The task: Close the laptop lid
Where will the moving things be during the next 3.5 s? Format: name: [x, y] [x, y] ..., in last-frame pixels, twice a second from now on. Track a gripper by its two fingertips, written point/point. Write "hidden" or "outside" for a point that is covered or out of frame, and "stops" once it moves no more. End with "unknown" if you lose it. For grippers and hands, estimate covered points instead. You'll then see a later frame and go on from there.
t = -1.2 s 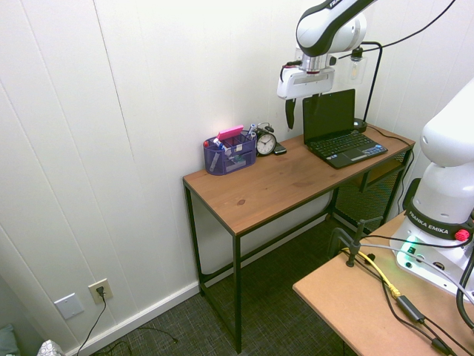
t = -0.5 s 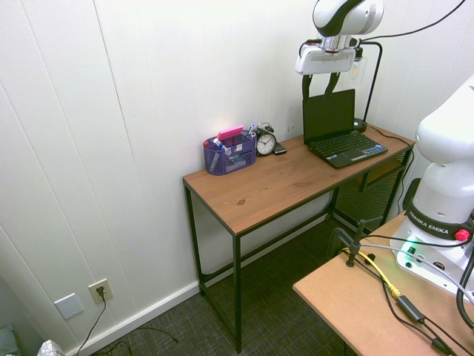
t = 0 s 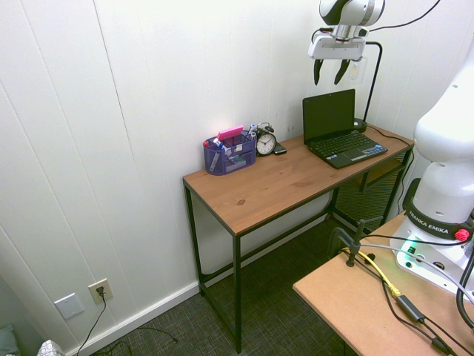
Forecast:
black laptop: [339, 131] [339, 131] [339, 131] [339, 131] [339, 131] [341, 132] [344, 139] [346, 145]
robot gripper: [316, 85]/[335, 84] [318, 86]/[333, 86] [319, 87]/[328, 87] [318, 92]/[322, 92] [318, 99]/[320, 99] [325, 108]/[327, 108] [333, 122]/[335, 122] [335, 132]/[338, 132]

